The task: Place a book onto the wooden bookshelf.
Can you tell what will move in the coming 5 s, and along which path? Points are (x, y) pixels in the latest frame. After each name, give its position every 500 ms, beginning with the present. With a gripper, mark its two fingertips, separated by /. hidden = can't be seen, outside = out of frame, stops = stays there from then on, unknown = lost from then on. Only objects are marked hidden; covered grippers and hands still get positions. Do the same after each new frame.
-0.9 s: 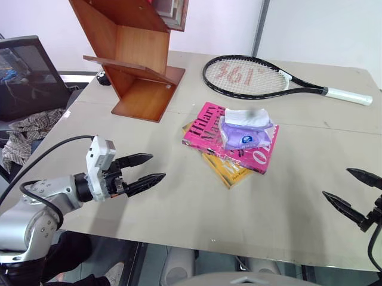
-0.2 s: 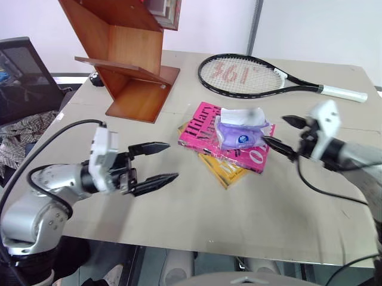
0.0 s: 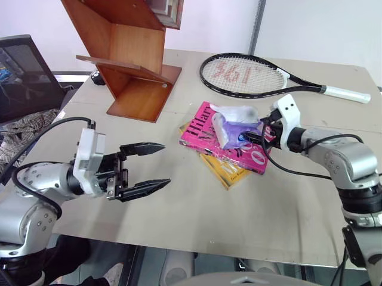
purple tissue pack: (236, 126) (247, 125) (332, 145) (344, 156) (349, 159) (350, 159) (350, 159) (353, 161) (353, 163) stops
pink book: (228, 138) (230, 137) (227, 136) (223, 136) (226, 137) (219, 134) (207, 130) (206, 129) (209, 129) (211, 129) (213, 128)
wooden bookshelf: (131, 57) (135, 56) (128, 58) (124, 59) (126, 58) (127, 57) (127, 57) (132, 56) (136, 55) (138, 57) (142, 59)
left gripper: (165, 147)/(171, 180) (169, 144)/(174, 178) (202, 137)/(205, 175) (202, 145)/(205, 177) (181, 145)/(188, 174) (169, 155)/(177, 186) (162, 159)/(174, 187) (169, 149)/(178, 170) (185, 138)/(187, 155) (190, 132)/(192, 146) (192, 133)/(194, 142)
right gripper: (242, 133)/(253, 122) (258, 128)/(265, 122) (340, 153)/(346, 147) (333, 151)/(345, 143) (282, 149)/(287, 145) (260, 147)/(262, 144) (246, 144)/(248, 141) (256, 159)/(262, 145) (276, 188)/(287, 156) (280, 195)/(292, 156) (277, 195)/(290, 157)

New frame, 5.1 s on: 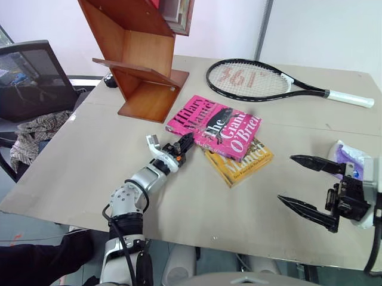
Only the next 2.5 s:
pink book: (214, 128) (189, 101) (202, 23) (122, 33) (130, 60) (138, 60)
wooden bookshelf: (143, 59) (139, 55) (134, 55) (133, 54) (122, 54) (130, 52)
left gripper: (193, 133)/(194, 141) (171, 110)/(173, 115) (168, 28)/(172, 38) (106, 31)/(108, 39) (122, 53)/(124, 61) (130, 52)/(131, 61)
right gripper: (277, 195)/(289, 157) (273, 189)/(285, 151) (280, 161)/(293, 124) (293, 123)/(312, 85) (289, 117)/(319, 76) (287, 120)/(314, 80)

